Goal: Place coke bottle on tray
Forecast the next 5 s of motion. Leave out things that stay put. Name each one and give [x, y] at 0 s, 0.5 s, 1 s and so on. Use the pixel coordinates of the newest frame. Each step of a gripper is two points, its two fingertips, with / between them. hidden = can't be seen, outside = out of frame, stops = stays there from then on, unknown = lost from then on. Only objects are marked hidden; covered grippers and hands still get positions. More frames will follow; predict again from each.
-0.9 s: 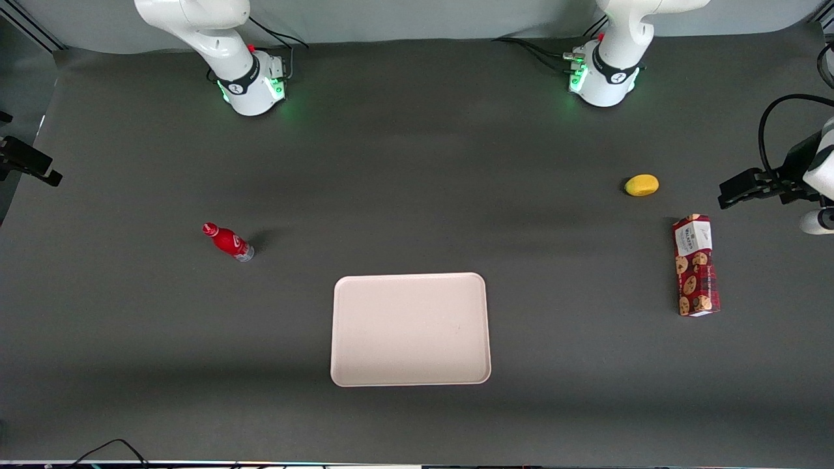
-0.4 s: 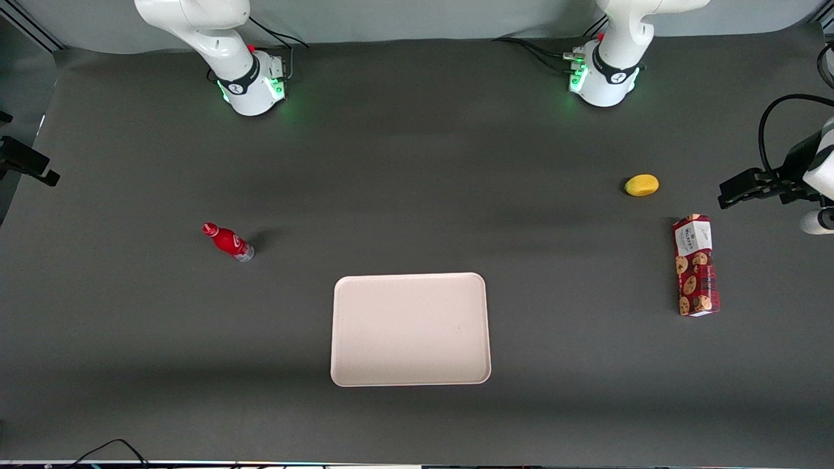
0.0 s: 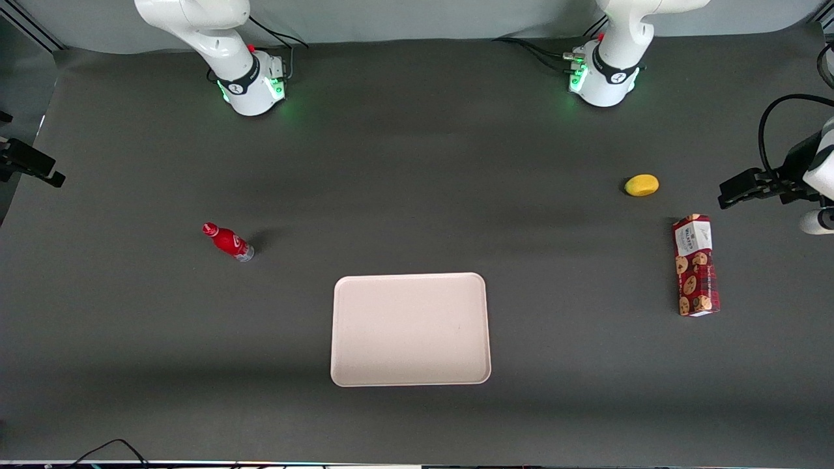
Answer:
red coke bottle: [229, 242] [229, 242] [229, 242] [229, 242] [229, 242] [229, 242] [229, 242] [225, 242] [200, 241] [199, 238] [228, 234]
gripper: [14, 178]/[63, 183] [86, 207]/[130, 207] [143, 228]/[185, 225] [178, 239]/[217, 233] [192, 233]/[228, 224] [196, 234]/[231, 225] [201, 234]/[231, 226] [212, 232]/[224, 229] [195, 232]/[208, 228] [144, 216]/[160, 212] [192, 218]/[209, 213]

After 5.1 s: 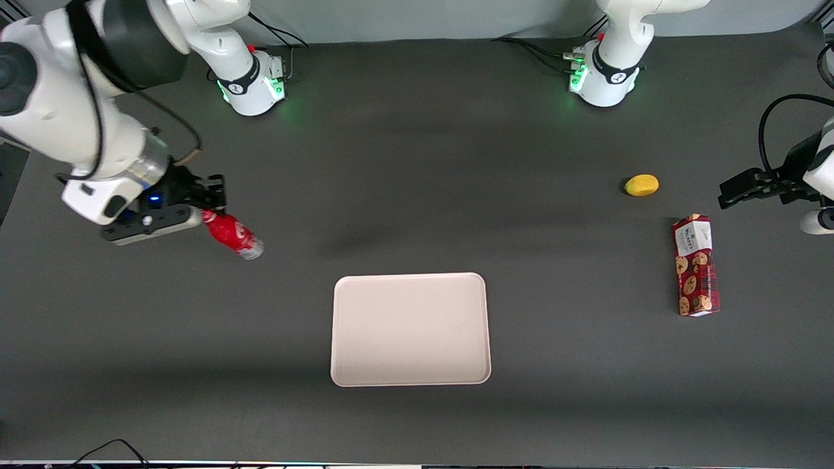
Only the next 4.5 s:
red coke bottle: [232, 233] [304, 254] [333, 301] [344, 328] [344, 332] stops
gripper: [205, 217]/[222, 213] [284, 236]/[300, 233] [317, 288]/[332, 286] [329, 317]/[343, 316] [328, 319]/[342, 318] [327, 321]/[346, 319] [315, 324]/[355, 320] [226, 270]/[276, 264] [59, 147]/[108, 147] [51, 157]/[98, 162]

